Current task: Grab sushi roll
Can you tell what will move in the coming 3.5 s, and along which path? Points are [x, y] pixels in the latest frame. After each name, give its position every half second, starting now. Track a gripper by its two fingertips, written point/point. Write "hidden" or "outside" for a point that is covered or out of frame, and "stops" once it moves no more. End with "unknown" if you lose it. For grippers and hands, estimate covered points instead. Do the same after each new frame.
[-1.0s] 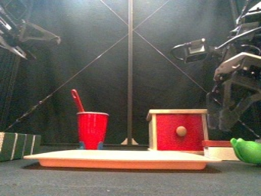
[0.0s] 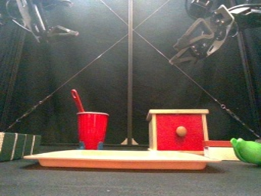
green striped sushi roll: [18, 146] [18, 146] [18, 146] [18, 146] [18, 146] [18, 144] [18, 140] [18, 136]
left gripper: [78, 34]/[40, 42] [73, 54]/[40, 48] [43, 86]/[57, 73] [39, 99]/[58, 89] [9, 137]/[37, 140] [7, 143]/[32, 147] [12, 141]/[30, 143] [16, 139]/[28, 140]
right gripper: [170, 62]/[174, 48] [181, 63]/[187, 47] [187, 75]/[192, 58] [189, 77]/[193, 60] [190, 79]/[193, 61] [191, 80]/[194, 62] [192, 81]/[195, 63] [192, 82]/[196, 64]

